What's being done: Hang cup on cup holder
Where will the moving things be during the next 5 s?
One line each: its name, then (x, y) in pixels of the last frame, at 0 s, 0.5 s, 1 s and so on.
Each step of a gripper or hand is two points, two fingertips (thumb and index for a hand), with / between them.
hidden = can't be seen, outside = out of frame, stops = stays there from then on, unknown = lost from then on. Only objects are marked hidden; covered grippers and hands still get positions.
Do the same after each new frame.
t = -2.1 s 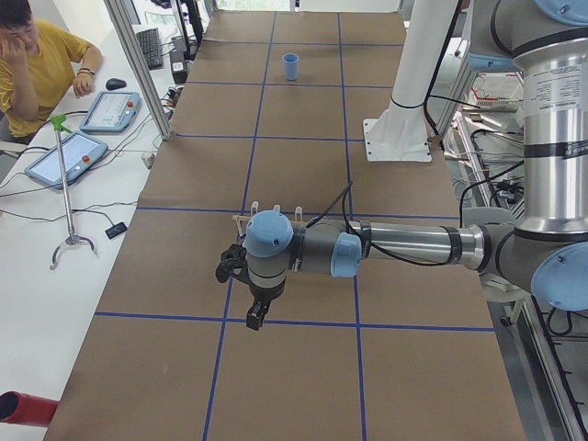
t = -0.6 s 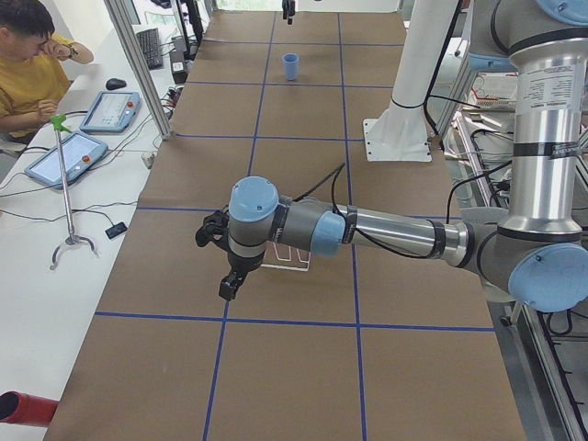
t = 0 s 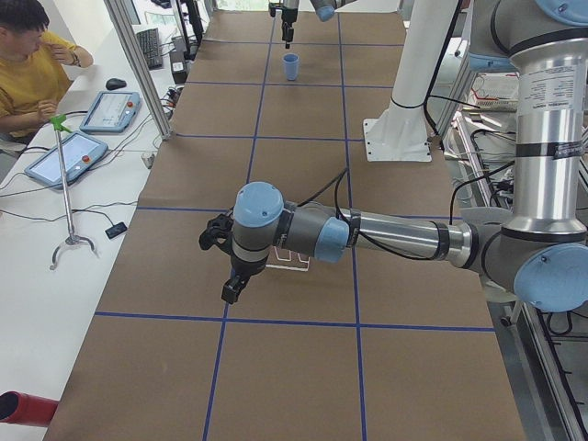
light blue cup: (290, 66) (290, 66) (291, 67) (290, 62) (286, 50) (281, 39) (285, 32) (299, 25) (311, 23) (316, 32) (321, 40)
hand on the right: (47, 47)/(40, 44) (41, 44)/(35, 44) (40, 45)/(33, 44) (41, 52)/(35, 51) (44, 64)/(39, 65) (47, 76)/(44, 80) (58, 85)/(61, 91) (60, 88)/(63, 95) stops
robot's left gripper: (234, 298)/(254, 271) (234, 300)/(255, 272) (234, 300)/(255, 272) (228, 292)/(251, 266) (214, 251)/(237, 226) (226, 199)/(244, 172) (242, 147)/(256, 122) (273, 101)/(281, 72) (309, 69)/(309, 40) (330, 66)/(328, 38) (339, 63)/(336, 35)
robot's right gripper: (287, 52)/(283, 45) (289, 62)/(286, 55) (290, 63)/(289, 62) (287, 57)/(287, 57) (280, 48)/(280, 48) (281, 39)/(281, 39) (289, 30)/(289, 30) (299, 28)/(299, 28) (308, 30)/(307, 31) (314, 39)/(314, 40) (331, 52)/(330, 53)

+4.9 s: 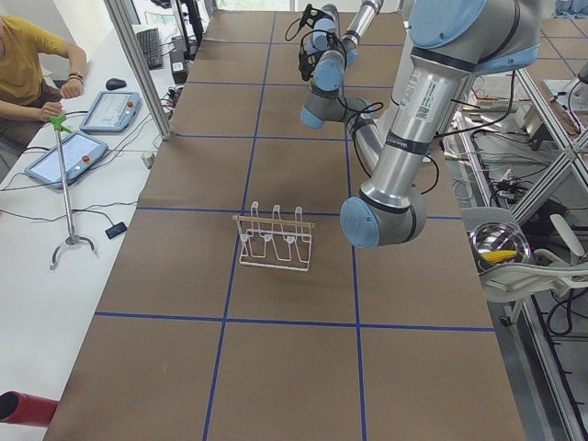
light blue cup: (321, 40) hidden hidden hidden hidden hidden hidden hidden hidden hidden (274, 83)
hand on the left: (57, 104)/(62, 109) (57, 104)/(63, 109) (58, 104)/(63, 109) (58, 104)/(63, 108) (58, 102)/(64, 106) (95, 86)/(106, 90) (112, 79)/(126, 83) stops
robot's left gripper: (338, 63)/(336, 36) (338, 64)/(336, 37) (339, 64)/(336, 37) (342, 63)/(339, 36) (343, 63)/(340, 37) (343, 61)/(340, 39) (343, 59)/(341, 39) (341, 55)/(340, 35) (322, 60)/(321, 40) (302, 75)/(303, 54) (282, 85)/(286, 64)
robot's right gripper: (328, 51)/(328, 52) (339, 54)/(338, 55) (339, 54)/(338, 55) (339, 55)/(338, 56) (338, 55)/(338, 56) (338, 55)/(338, 57) (338, 52)/(335, 57) (332, 42)/(321, 62) (304, 51)/(297, 64) (276, 52)/(275, 56) (267, 45)/(268, 42)

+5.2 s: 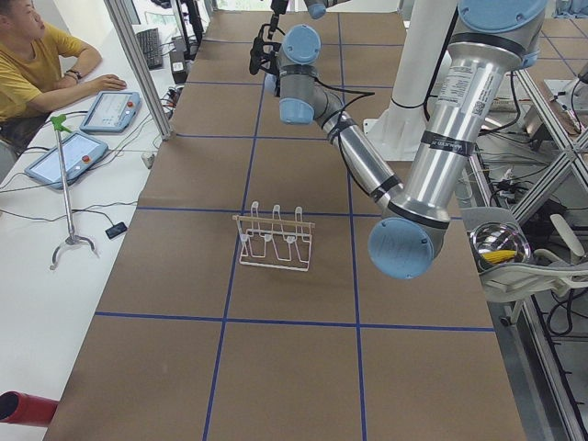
light blue cup: (274, 83) (273, 99) (267, 122) (260, 145) (253, 169) (250, 180) (248, 187) (250, 194) (255, 201) (258, 207) (259, 212)
robot's left gripper: (278, 91)/(282, 71) (273, 106)/(279, 88) (265, 130)/(274, 114) (261, 157)/(270, 144) (248, 173)/(257, 160) (243, 184)/(252, 171) (244, 188)/(253, 175) (246, 194)/(254, 181) (251, 201)/(259, 188) (253, 209)/(261, 197) (253, 210)/(262, 197)
robot's right gripper: (269, 43)/(269, 38) (280, 35)/(278, 27) (289, 20)/(285, 11) (294, 15)/(289, 7) stops

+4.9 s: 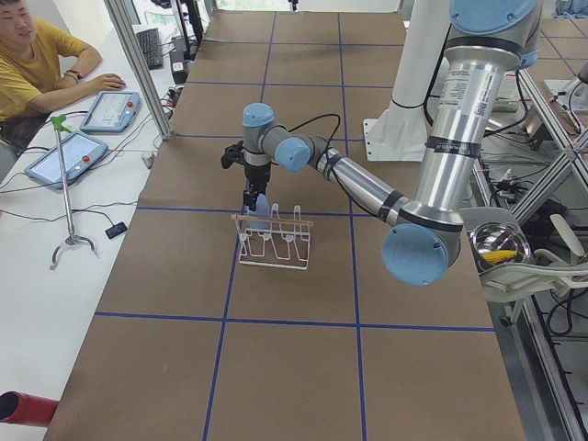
hand on the right: (54, 85)/(59, 89) (53, 84)/(57, 89) (53, 84)/(54, 90) (51, 82)/(50, 88) (50, 80)/(45, 85) (51, 81)/(49, 87) stops
robot's left gripper: (253, 210)/(262, 197) (247, 209)/(259, 191) (224, 220)/(240, 202) (209, 272)/(229, 247) (235, 320)/(250, 289) (255, 330)/(268, 297) (258, 332)/(271, 300) (261, 335)/(274, 302) (262, 336)/(275, 303) stops

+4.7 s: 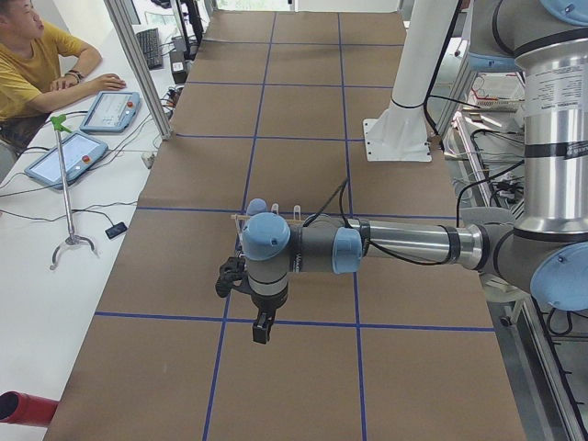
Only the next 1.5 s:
hand on the left: (112, 77)/(126, 83) (100, 72)/(111, 74) (87, 66)/(94, 66) (25, 46)/(29, 43)

